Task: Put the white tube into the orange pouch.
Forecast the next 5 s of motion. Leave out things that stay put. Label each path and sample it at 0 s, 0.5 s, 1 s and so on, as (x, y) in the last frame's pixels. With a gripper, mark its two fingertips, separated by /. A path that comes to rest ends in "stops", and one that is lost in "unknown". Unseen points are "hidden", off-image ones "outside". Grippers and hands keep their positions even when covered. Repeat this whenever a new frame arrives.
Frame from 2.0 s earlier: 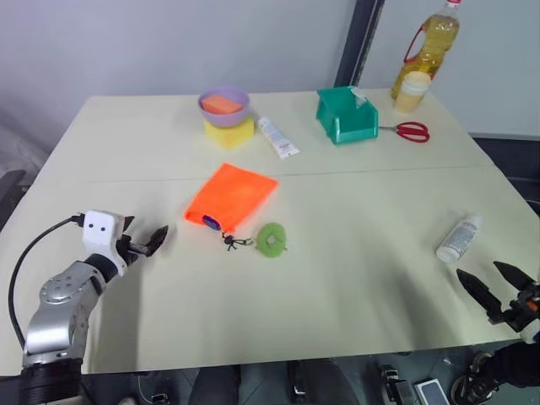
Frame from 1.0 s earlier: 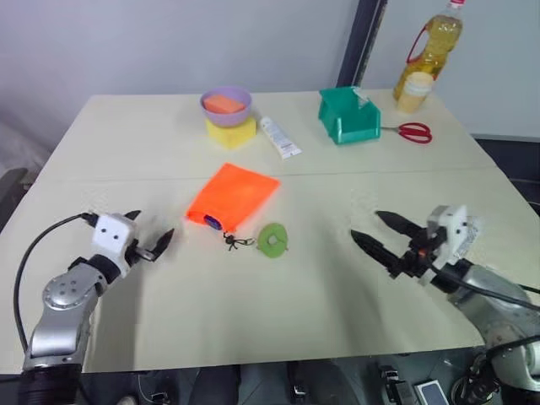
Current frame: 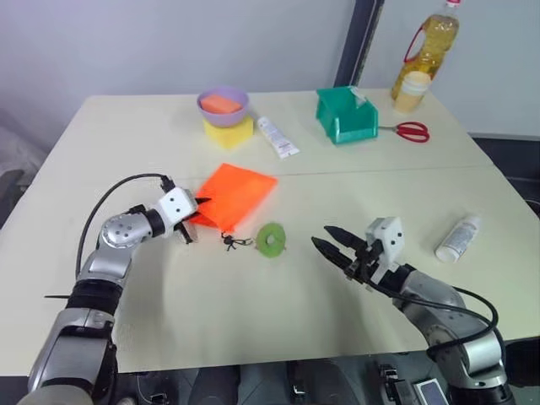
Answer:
orange drawstring pouch: (230, 197) (237, 194) (245, 193) (243, 204) (239, 207) (239, 206) (242, 204) stops
white cylindrical tube: (459, 238) hidden hidden (459, 236) (432, 220) (342, 222) (262, 251) (264, 235) (273, 224) hidden (241, 202)
left gripper: (212, 198)/(201, 213) (229, 184)/(222, 220) (243, 170)/(243, 222) (223, 192)/(222, 222) (214, 203)/(216, 211) (216, 203)/(218, 212) (221, 202)/(223, 213) (233, 204)/(236, 213) (252, 210)/(254, 213) (253, 210)/(254, 213) (239, 204)/(239, 208)
right gripper: (310, 237)/(324, 226) (350, 224)/(378, 212) (409, 218)/(448, 211) (432, 239)/(465, 230) (420, 231)/(445, 224) (344, 242)/(364, 231) (271, 273)/(287, 254) (265, 251)/(282, 239) (261, 229)/(277, 221) (254, 226)/(268, 213) (261, 241)/(279, 221)

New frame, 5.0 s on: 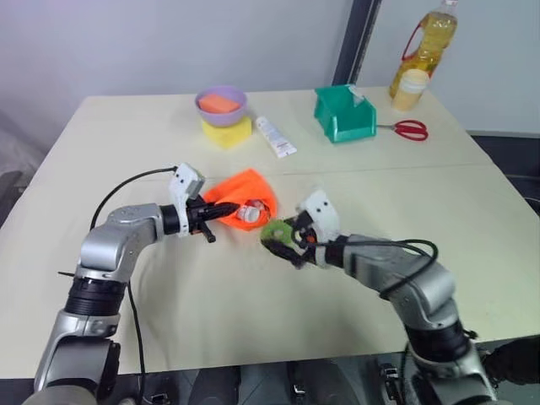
orange drawstring pouch: (241, 200) (241, 200) (241, 200) (252, 206) (255, 209) (255, 211) (257, 213) (259, 214) (258, 214) (255, 214) (251, 215)
white cylindrical tube: (241, 202) (241, 202) (238, 206) (241, 214) hidden hidden hidden hidden hidden hidden hidden
round green keychain charm: (277, 235) (277, 235) (309, 232) (327, 216) (328, 231) (347, 248) (354, 257) (338, 266) (342, 274) (348, 273) (347, 271)
left gripper: (239, 204)/(239, 208) (239, 202)/(239, 205) (237, 204)/(237, 207) (237, 195)/(254, 217) (278, 190)/(287, 223) (293, 199)/(298, 232) (305, 212)/(305, 245) (304, 223)/(302, 255) (313, 222)/(304, 254) (324, 228)/(310, 259) (318, 242)/(313, 251)
right gripper: (261, 241)/(279, 221) (251, 254)/(275, 230) (300, 239)/(310, 230) (316, 225)/(327, 215) (315, 241)/(329, 230) (334, 259)/(346, 247) (343, 268)/(352, 257) (330, 278)/(335, 267) (334, 287)/(340, 276) (341, 286)/(347, 275) (340, 283)/(345, 273)

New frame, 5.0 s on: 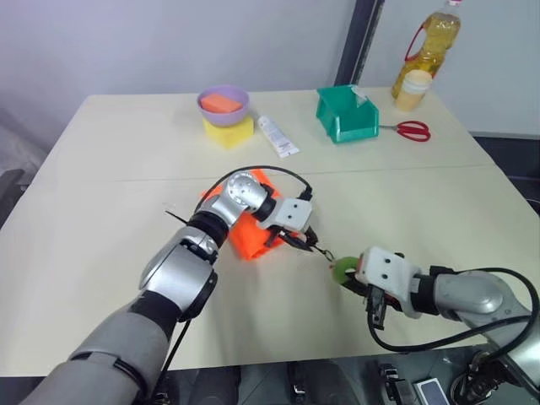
round green keychain charm: (347, 271) (341, 264) (331, 255) (322, 269) (321, 273) (322, 274) (327, 271) (334, 266) (338, 259) (320, 248) (338, 251)
left gripper: (318, 242)/(313, 251) (321, 222)/(307, 255) (307, 209)/(300, 240) (312, 219)/(301, 251) (318, 231)/(298, 260) (315, 238)/(299, 256) (306, 240)/(302, 247) (301, 235)/(296, 241) (301, 228)/(296, 235) (303, 196)/(294, 233) (310, 204)/(297, 241)
right gripper: (340, 283)/(345, 273) (333, 278)/(338, 267) (321, 267)/(327, 256) (315, 283)/(320, 272) (314, 288)/(319, 276) (315, 288)/(320, 277) (319, 284)/(325, 272) (327, 276)/(335, 265) (335, 269)/(342, 259) (312, 260)/(318, 249) (331, 263)/(337, 252)

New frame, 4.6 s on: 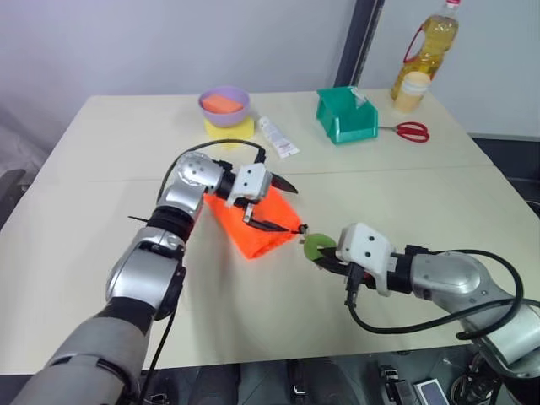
round green keychain charm: (320, 248) (343, 252) (361, 255) (361, 252) (358, 253) (354, 255) (352, 257) (351, 254) (350, 248) (354, 245) (381, 251)
left gripper: (299, 193)/(290, 231) (313, 207)/(299, 243) (324, 218)/(307, 252) (324, 216)/(312, 250) (321, 216)/(315, 250) (318, 222)/(310, 254) (320, 224)/(312, 254) (318, 222)/(310, 250) (311, 215)/(305, 244) (308, 209)/(305, 239) (318, 201)/(317, 234)
right gripper: (312, 260)/(318, 249) (336, 264)/(342, 253) (355, 266)/(361, 256) (355, 264)/(361, 253) (352, 265)/(358, 255) (347, 268)/(353, 258) (345, 270)/(351, 259) (344, 266)/(350, 255) (342, 260)/(349, 249) (346, 256)/(355, 246) (377, 260)/(386, 251)

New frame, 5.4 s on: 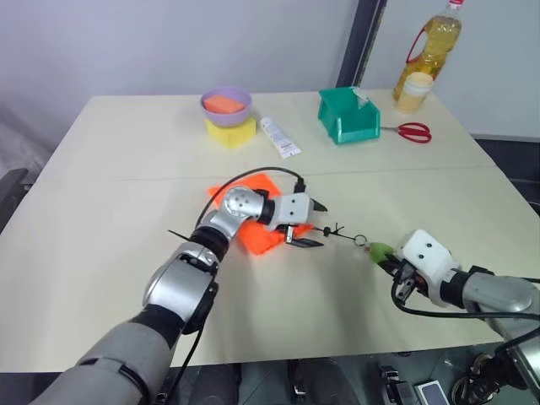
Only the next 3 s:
orange drawstring pouch: (259, 213) (259, 213) (259, 213) (257, 214) (240, 209) stops
round green keychain charm: (383, 254) (383, 253) (383, 251) (383, 252) (372, 254) (356, 259) (345, 262)
left gripper: (328, 210)/(324, 245) (332, 223)/(329, 243) (331, 226)/(329, 242) (327, 231)/(327, 238) (278, 225)/(277, 232) (258, 212)/(263, 234) (227, 187)/(244, 215)
right gripper: (377, 263)/(386, 254) (377, 262)/(386, 253) (377, 261)/(386, 252) (377, 262)/(386, 252) (375, 262)/(381, 251) (355, 261)/(372, 237) (348, 248)/(371, 220)

